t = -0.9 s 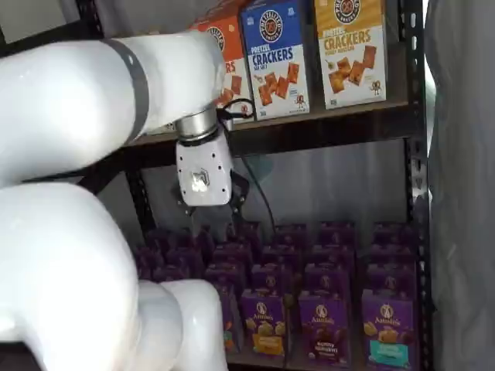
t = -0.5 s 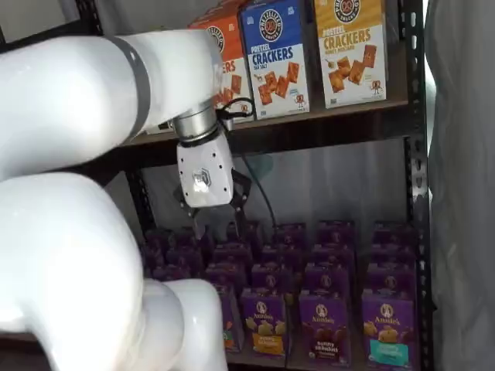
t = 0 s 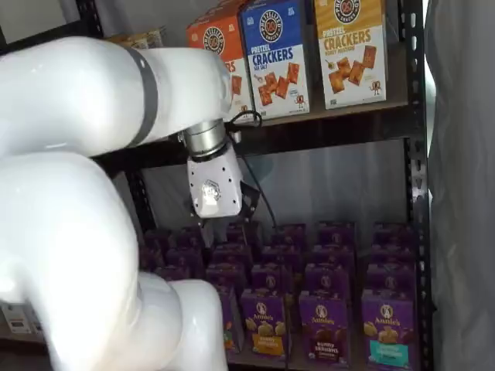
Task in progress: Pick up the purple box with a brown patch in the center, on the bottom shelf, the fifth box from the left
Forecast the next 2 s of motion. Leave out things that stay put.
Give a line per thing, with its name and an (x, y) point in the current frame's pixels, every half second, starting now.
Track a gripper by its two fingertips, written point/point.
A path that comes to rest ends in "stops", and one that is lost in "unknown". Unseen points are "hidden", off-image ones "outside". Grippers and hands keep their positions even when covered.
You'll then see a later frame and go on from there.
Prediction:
gripper: (212, 240)/(249, 237) (227, 258)/(262, 258) (245, 283)/(279, 285) (256, 299)/(289, 300) (262, 300)/(292, 302)

